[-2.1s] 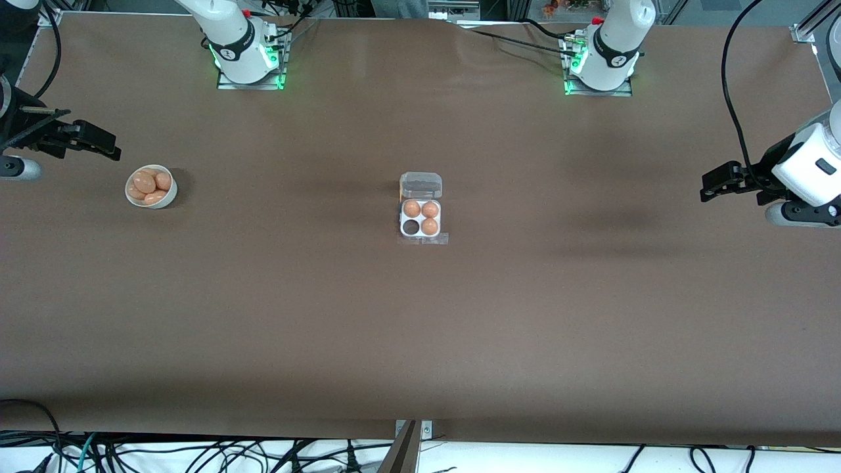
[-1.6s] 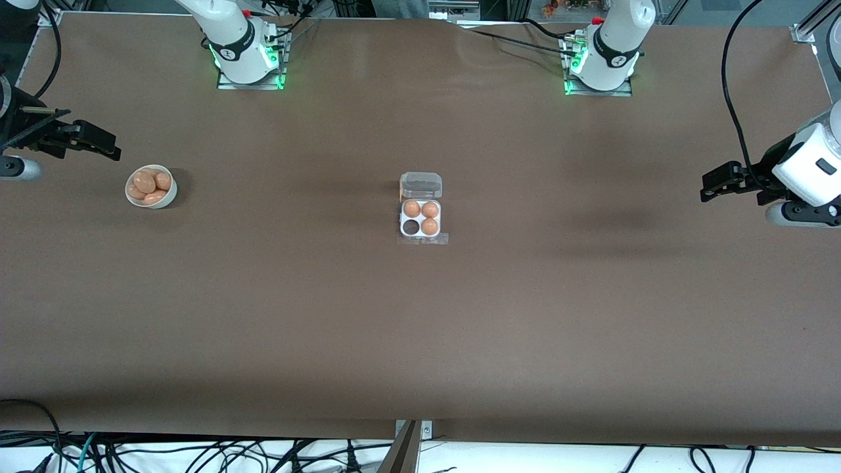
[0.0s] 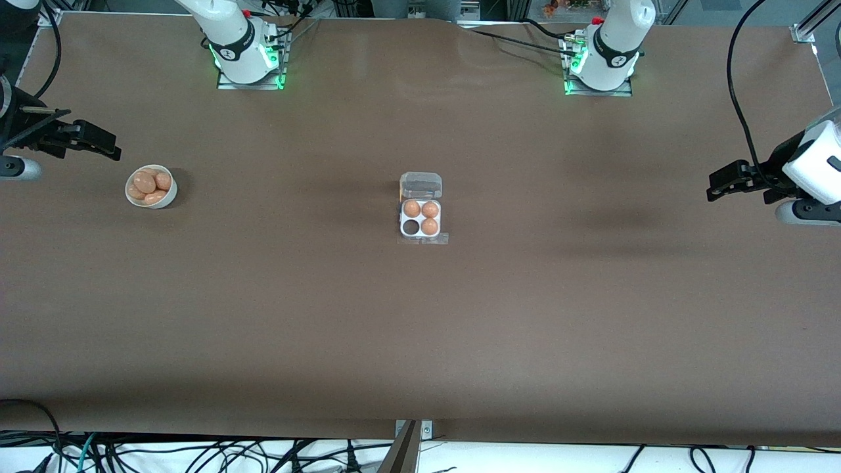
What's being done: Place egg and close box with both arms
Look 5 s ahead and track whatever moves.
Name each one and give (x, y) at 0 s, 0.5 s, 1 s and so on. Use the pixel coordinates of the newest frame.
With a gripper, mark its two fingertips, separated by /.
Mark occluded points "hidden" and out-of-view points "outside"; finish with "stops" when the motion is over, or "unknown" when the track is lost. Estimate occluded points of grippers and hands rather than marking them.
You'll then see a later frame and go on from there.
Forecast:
robot's right gripper: (66, 153)/(116, 155) (66, 153)/(116, 155) (70, 157)/(120, 159) (87, 175)/(133, 176) (66, 167)/(106, 163) (96, 164)/(131, 159) (111, 181)/(145, 175) (121, 188)/(155, 181) (127, 187)/(159, 179) (136, 187)/(155, 182) (137, 185)/(153, 181)

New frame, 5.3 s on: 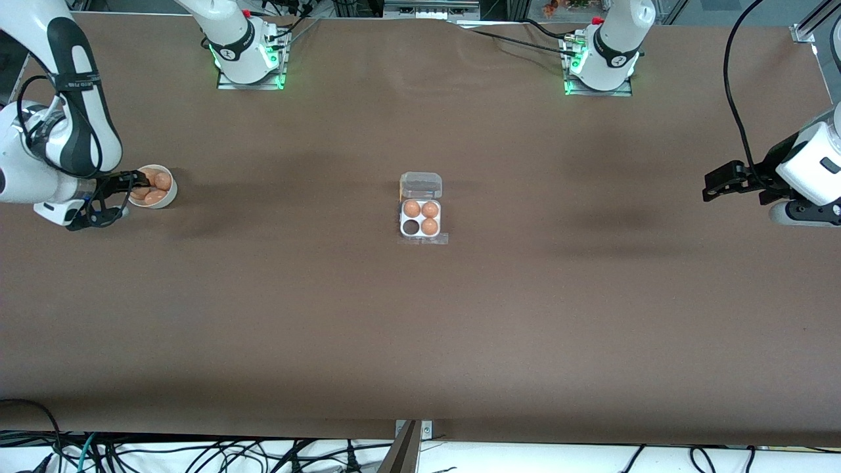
brown egg: (143, 183) (195, 190) (248, 197) (300, 205) (346, 218) (394, 228) (409, 225) stops
robot's left gripper: (707, 196)/(760, 198) (706, 196)/(759, 198) (705, 196)/(758, 198) (705, 196)/(758, 198) (706, 196)/(758, 198) (706, 196)/(758, 198) (706, 196)/(758, 198) (706, 196)/(758, 198) (706, 196)/(758, 198) (705, 196)/(758, 198) (657, 192)/(707, 197)
robot's right gripper: (130, 187)/(146, 183) (159, 201)/(174, 199) (229, 203)/(243, 206) (296, 203)/(306, 212) (343, 213)/(349, 226) (393, 222)/(397, 237) (408, 217)/(413, 231) (413, 211)/(419, 225) (413, 210)/(419, 224) (406, 206)/(417, 234) (337, 225)/(361, 242)

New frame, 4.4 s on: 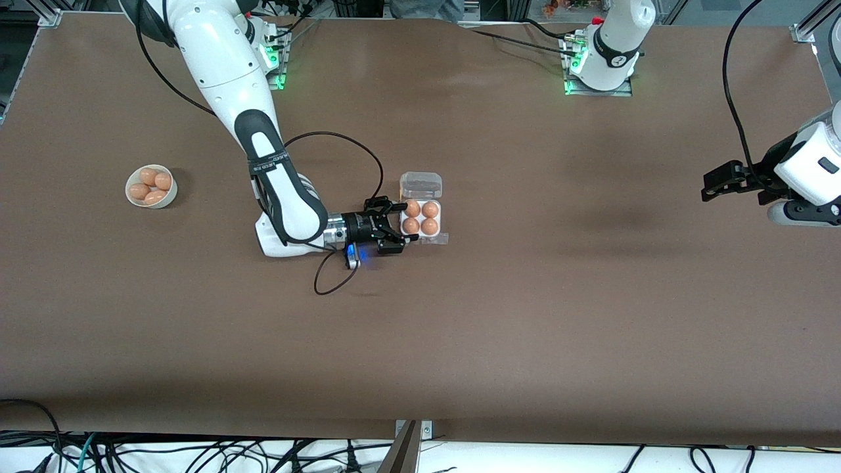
robot's left gripper: (705, 196)/(758, 198) (679, 193)/(731, 198) (573, 183)/(618, 182) (499, 161)/(516, 158) (455, 142)/(460, 141) (432, 145)/(433, 144) (417, 150)/(418, 150) (419, 154)/(419, 154) (421, 161)/(421, 161) (419, 171)/(419, 171) (423, 184)/(424, 184)
robot's right gripper: (407, 206)/(418, 233) (362, 219)/(383, 239) (234, 241)/(270, 249) (112, 217)/(161, 220) (21, 163)/(78, 173) (34, 181)/(88, 189) (47, 177)/(97, 184) (55, 167)/(105, 174) stops

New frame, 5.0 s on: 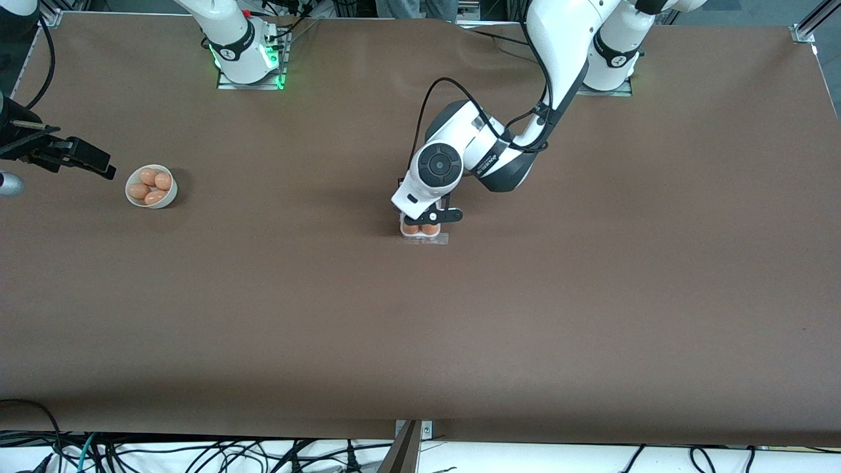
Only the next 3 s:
robot's left gripper: (423, 186)/(423, 186) (428, 212)/(431, 211) (481, 251)/(512, 244) (580, 261)/(628, 254) (686, 260)/(740, 259) (706, 220)/(761, 222) (703, 193)/(757, 195)

